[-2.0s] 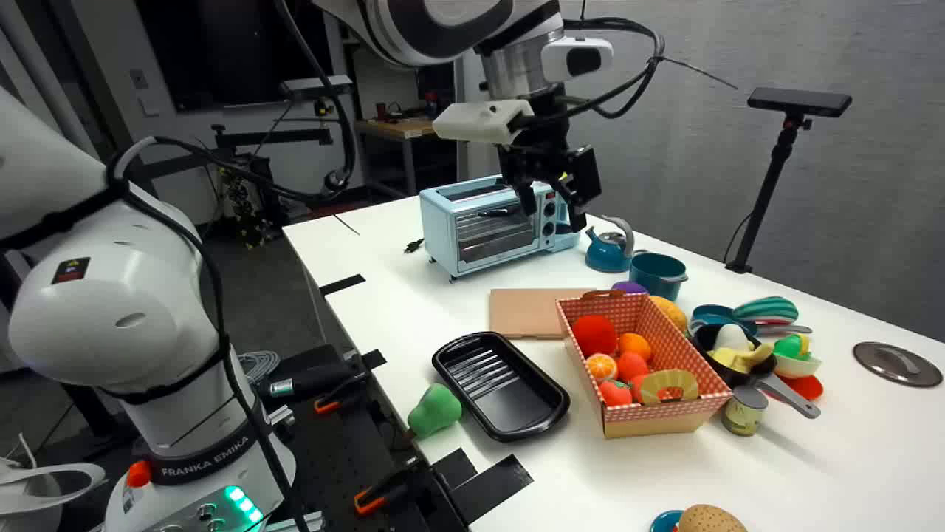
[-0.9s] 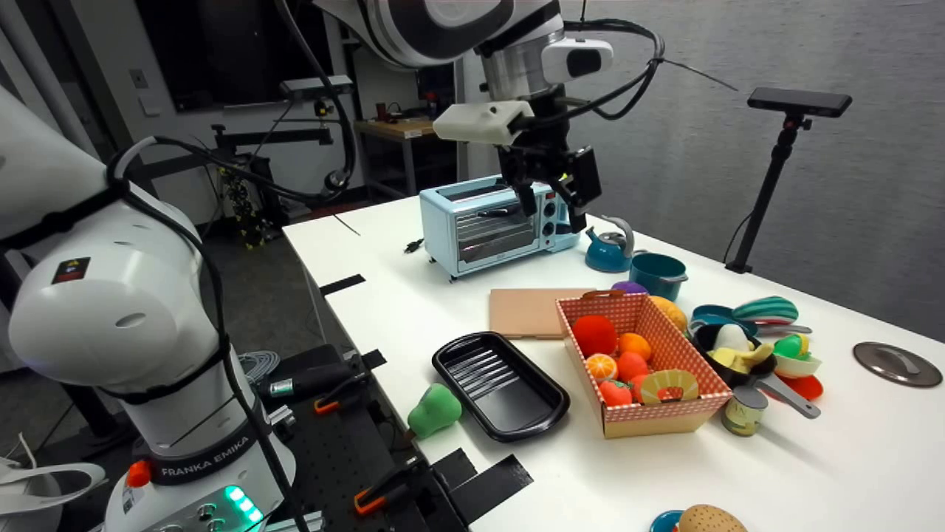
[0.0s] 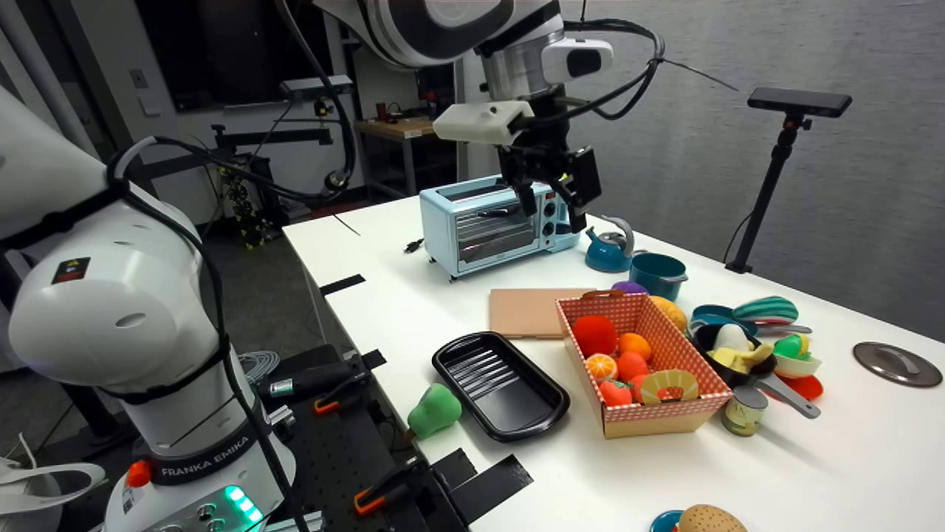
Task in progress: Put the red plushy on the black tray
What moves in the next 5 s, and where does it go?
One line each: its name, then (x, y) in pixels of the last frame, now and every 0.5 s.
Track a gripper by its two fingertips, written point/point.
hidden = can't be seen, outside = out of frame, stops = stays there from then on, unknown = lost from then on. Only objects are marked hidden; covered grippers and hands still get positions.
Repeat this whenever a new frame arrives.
gripper: (579, 229)/(534, 216) (579, 229)/(534, 216) (579, 229)/(534, 216) (579, 229)/(534, 216) (578, 234)/(533, 220) (579, 251)/(534, 235) (592, 275)/(548, 256) (606, 297)/(562, 277) (621, 313)/(577, 292) (629, 326)/(586, 306) (621, 327)/(579, 310)

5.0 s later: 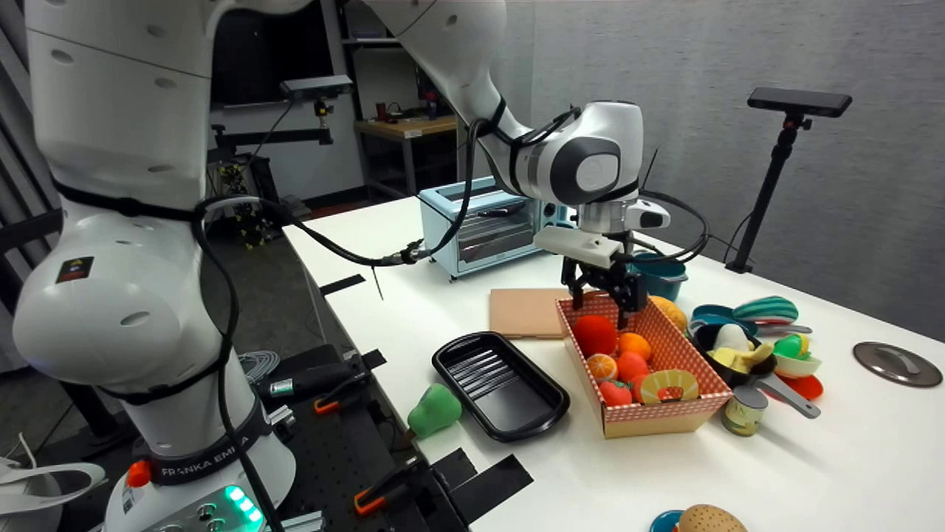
red plush tomato: (594, 337) (598, 336) (602, 337) (604, 338) (606, 340) (608, 340) (603, 321) (598, 301) (569, 297) (505, 316) (471, 332)
gripper: (621, 327)/(579, 310) (625, 331)/(584, 314) (634, 339)/(593, 322) (634, 339)/(593, 322) (629, 339)/(596, 326) (624, 341)/(613, 335) (631, 322)/(623, 318) (621, 292)/(613, 288) (589, 284)/(582, 281) (511, 307)/(504, 304) (473, 318)/(459, 313)

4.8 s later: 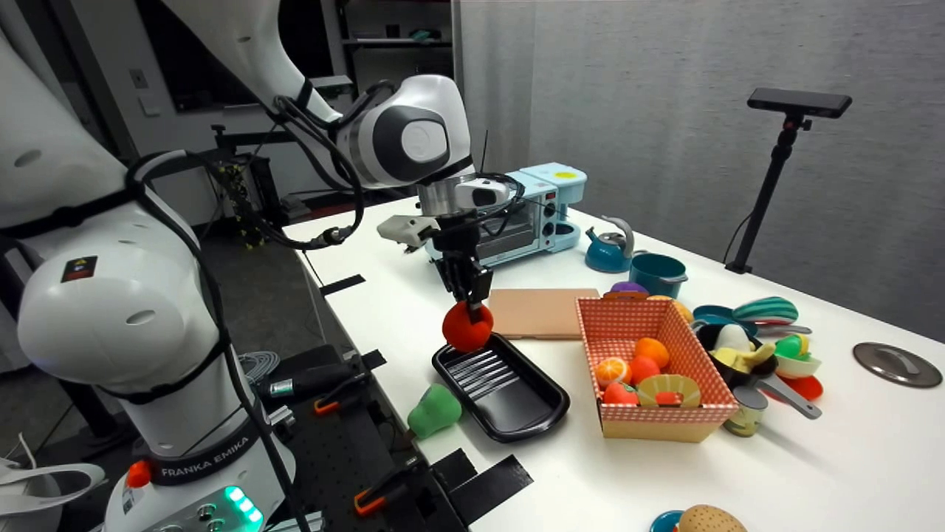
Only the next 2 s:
red plush tomato: (467, 327) (479, 340) (502, 363) (517, 380) (523, 389)
gripper: (476, 320)/(469, 316) (472, 317)/(448, 309) (465, 310)/(436, 302) stops

